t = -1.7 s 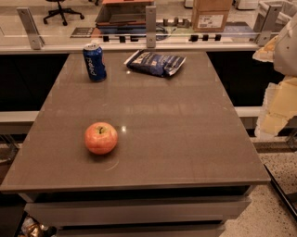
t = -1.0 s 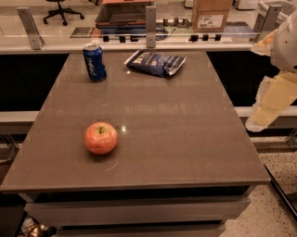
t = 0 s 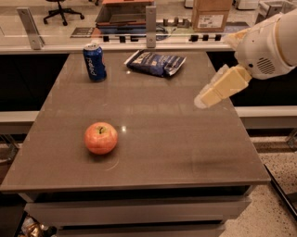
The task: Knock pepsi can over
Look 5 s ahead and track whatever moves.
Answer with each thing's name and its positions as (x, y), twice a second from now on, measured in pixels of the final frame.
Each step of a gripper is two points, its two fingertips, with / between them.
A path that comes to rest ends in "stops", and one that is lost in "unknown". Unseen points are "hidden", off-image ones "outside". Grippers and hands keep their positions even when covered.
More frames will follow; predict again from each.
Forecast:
robot gripper with yellow fingers: (198, 103)/(225, 39) (166, 87)/(197, 34) (149, 80)/(182, 34) (139, 77)/(173, 36) (126, 76)/(160, 39) (112, 74)/(145, 40) (97, 69)/(129, 37) (89, 69)/(120, 39) (84, 69)/(113, 43) (82, 67)/(105, 47) (83, 62)/(95, 51)

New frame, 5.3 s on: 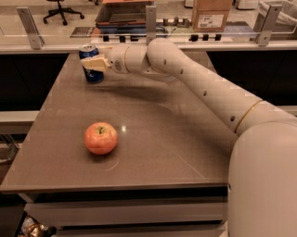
blue pepsi can: (91, 64) (90, 65) (93, 62) (99, 58) (107, 55) (108, 60) (109, 64) (104, 70) (98, 74) (93, 75) (92, 75)
robot gripper with yellow fingers: (83, 62)/(95, 51) (82, 63)/(93, 51) (84, 60)/(95, 49) (89, 57)/(99, 46) (96, 54)/(105, 44) (97, 59)/(105, 49) (97, 64)/(105, 53) (92, 71)/(100, 60) (86, 76)/(93, 65) (81, 80)/(88, 68) (80, 80)/(87, 68)

